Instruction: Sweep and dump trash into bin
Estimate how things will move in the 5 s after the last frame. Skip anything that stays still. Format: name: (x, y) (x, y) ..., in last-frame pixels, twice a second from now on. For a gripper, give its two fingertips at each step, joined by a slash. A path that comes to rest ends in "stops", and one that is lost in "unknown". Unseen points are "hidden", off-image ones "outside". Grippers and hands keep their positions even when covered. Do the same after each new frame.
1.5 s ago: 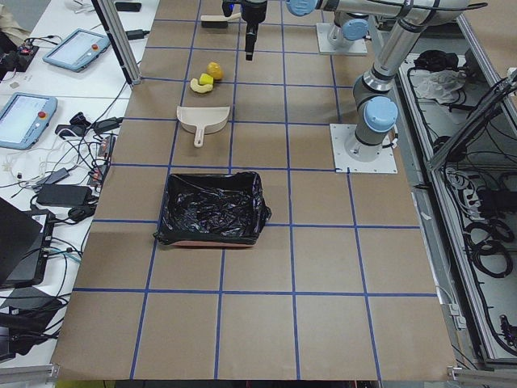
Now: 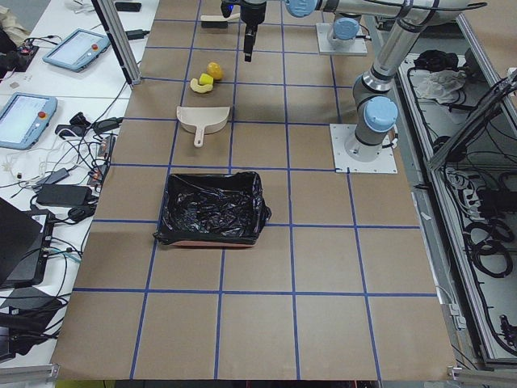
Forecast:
robot's left gripper: (248, 62)/(251, 47) (243, 63)/(250, 49) (233, 76)/(249, 64) (218, 88)/(241, 81) (207, 103)/(231, 100) (200, 116)/(222, 116) (195, 128)/(217, 128) (193, 132)/(215, 133) (192, 137)/(213, 137) (193, 139)/(213, 139) (199, 141)/(208, 141)
robot's right gripper: outside outside (242, 10)/(240, 1) (241, 18)/(241, 9) (243, 23)/(243, 15) stops

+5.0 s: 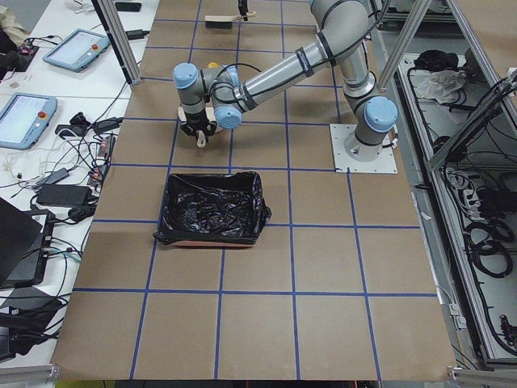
hand brush with black bristles: (224, 20) (224, 20) (224, 20) (222, 22) (219, 26) (216, 33) (213, 48) (212, 58) (212, 67) (212, 76) (212, 85)
robot's right gripper: (246, 23)/(247, 17) (246, 23)/(247, 18) (246, 22)/(247, 19) (246, 21)/(247, 19) (244, 23)/(244, 21) (240, 36)/(240, 33) (238, 51)/(239, 49) (236, 63)/(237, 60) (237, 71)/(239, 69) (231, 82)/(233, 80) (231, 93)/(232, 91)

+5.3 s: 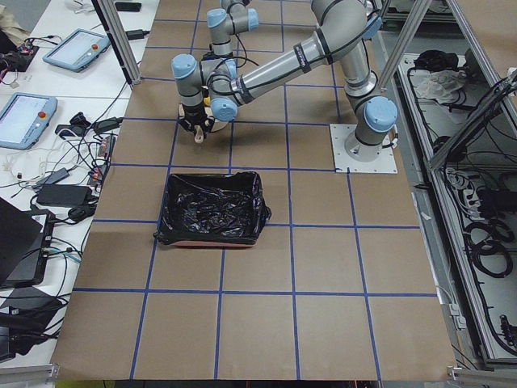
beige dustpan: (204, 118) (204, 117) (204, 117) (204, 116) (204, 115) (204, 114) (205, 121) (207, 129) (212, 150) (216, 171) (221, 193)
hand brush with black bristles: (212, 91) (212, 100) (212, 94) (214, 79) (215, 61) (214, 30) (216, 17) (217, 6) (218, 10) (218, 14) (218, 18)
orange potato-shaped lump: (211, 100) (211, 107) (212, 110) (212, 110) (212, 111) (212, 110) (213, 121) (215, 132) (218, 153) (222, 174) (225, 195)
yellow sponge piece: hidden hidden hidden hidden hidden hidden hidden (200, 127) (203, 146) (205, 165) (208, 185)
robot's left gripper: (197, 137)/(205, 137) (197, 136)/(205, 137) (197, 136)/(205, 136) (198, 136)/(205, 137) (197, 135)/(205, 135) (196, 133)/(204, 134) (191, 139)/(199, 139) (194, 158)/(203, 159) (201, 179)/(211, 181) (194, 195)/(204, 199) (188, 217)/(198, 222)
robot's right gripper: (231, 98)/(233, 96) (234, 108)/(236, 106) (236, 111)/(238, 109) (237, 97)/(240, 95) (238, 68)/(240, 65) (241, 35)/(242, 32) (244, 16)/(245, 14) (242, 10)/(243, 7) (241, 15)/(241, 13) (240, 19)/(240, 16) (240, 20)/(241, 17)

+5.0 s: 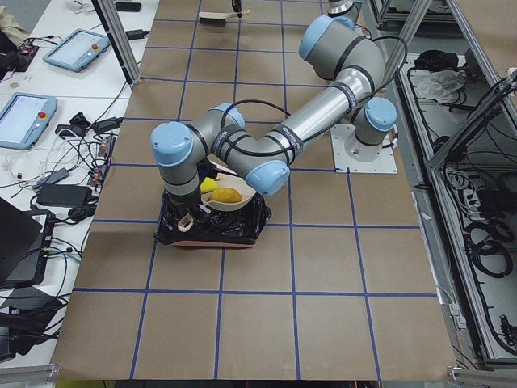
beige dustpan: (221, 193) (221, 203) (219, 208) (215, 209) (209, 209) (204, 209) (201, 208) (199, 206) stops
orange potato-shaped lump: (225, 196) (225, 207) (229, 207) (233, 201) (236, 200) stops
yellow sponge piece: (208, 185) (206, 194) (205, 199) (202, 200) (198, 200) (194, 199) (193, 198) (192, 196) (194, 194) stops
pale curved peel piece: hidden (212, 189) (209, 189) (205, 189) (203, 189) (200, 188) (199, 188) (199, 188) (205, 194) (218, 207) (225, 219)
robot's left gripper: (188, 218)/(198, 222) (184, 226)/(193, 232) (178, 227)/(186, 233) (169, 223)/(176, 230) (164, 219)/(170, 226) (154, 211)/(160, 218) (155, 203)/(161, 211) (155, 197)/(161, 204) (157, 187)/(163, 194) (159, 184)/(166, 190) (160, 183)/(167, 189)
robot's right gripper: (240, 20)/(241, 17) (240, 20)/(241, 17) (239, 18)/(240, 10) outside outside outside outside outside outside stops

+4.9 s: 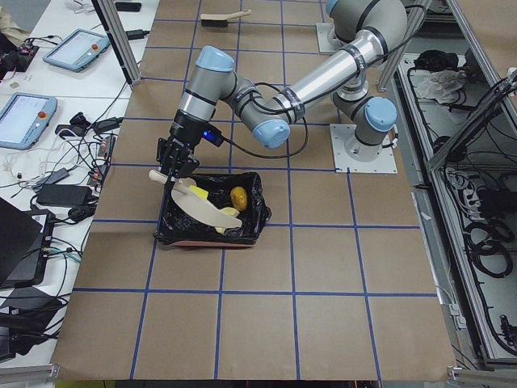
beige dustpan: (200, 203) (199, 203) (197, 202) (195, 198) (194, 195) (194, 189) (201, 176) (208, 162) (213, 149) (210, 134) (208, 119)
yellow sponge piece: (198, 194) (196, 194) (197, 198) (202, 207) (207, 217) (210, 224) stops
robot's left gripper: (160, 184)/(167, 190) (159, 183)/(166, 189) (156, 179)/(164, 185) (153, 166)/(160, 171) (153, 162)/(160, 167) (154, 162)/(161, 167) (159, 168)/(166, 174) (171, 167)/(178, 174) (182, 155)/(190, 160) (186, 140)/(195, 144) (188, 132)/(197, 135)

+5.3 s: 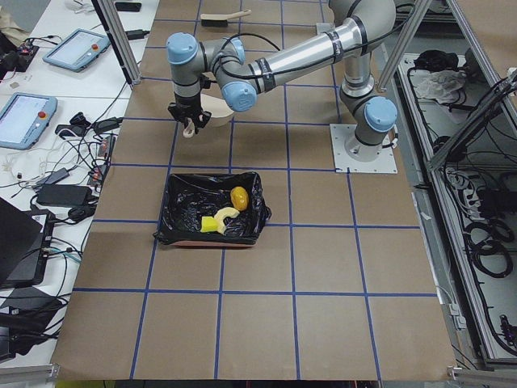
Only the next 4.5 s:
robot's left gripper: (188, 130)/(197, 132) (188, 128)/(197, 129) (192, 129)/(200, 129) (196, 134)/(204, 133) (194, 136)/(202, 136) (195, 138)/(202, 138) (190, 131)/(204, 131) (190, 109)/(204, 109) (200, 78)/(214, 76) (216, 58)/(233, 51)

